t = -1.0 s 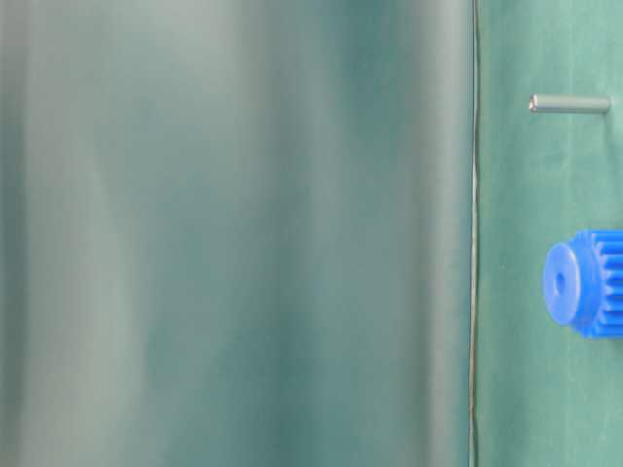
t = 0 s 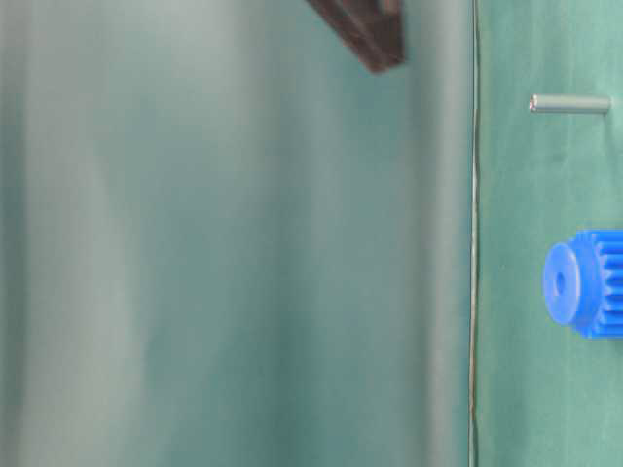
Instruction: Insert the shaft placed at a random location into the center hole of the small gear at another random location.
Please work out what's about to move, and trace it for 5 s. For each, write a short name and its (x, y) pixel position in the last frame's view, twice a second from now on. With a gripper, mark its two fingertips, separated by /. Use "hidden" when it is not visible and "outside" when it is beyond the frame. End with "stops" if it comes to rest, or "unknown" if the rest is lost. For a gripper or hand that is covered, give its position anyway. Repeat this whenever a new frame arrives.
silver metal shaft: (570, 103) (570, 103) (570, 103) (557, 107) (515, 114) (474, 145) (469, 218) (467, 270) (491, 282) (530, 282) (554, 282)
black robot gripper: (397, 62)/(380, 69) (505, 103)/(477, 99) (545, 116)/(517, 111) (524, 118)/(514, 118) (481, 125)/(473, 124) (441, 156)/(435, 155) (434, 229)/(429, 228) (433, 282)/(428, 279) (457, 295)/(452, 291) (497, 295)/(491, 292) (520, 296)/(513, 293)

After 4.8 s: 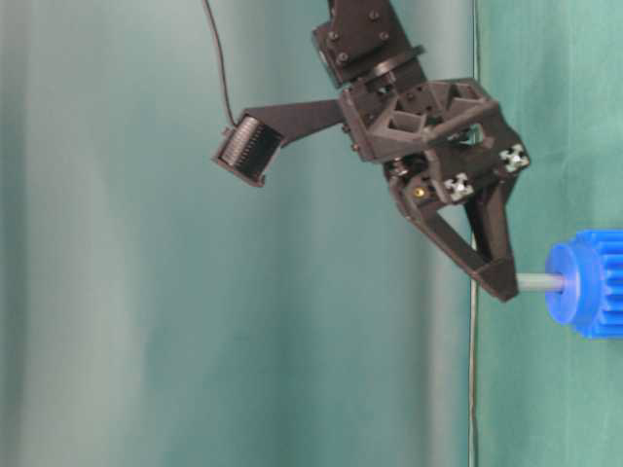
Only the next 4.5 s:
silver metal shaft: (542, 282) (571, 283) (588, 283) stops
black robot gripper: (509, 296)/(502, 293) (537, 296)/(529, 292) (553, 296)/(544, 292) (554, 302)/(535, 292) (507, 312)/(480, 293) (444, 290)/(433, 278) (385, 196)/(380, 192) (369, 141)/(360, 141) (370, 132)/(360, 132) (376, 130)/(363, 131)

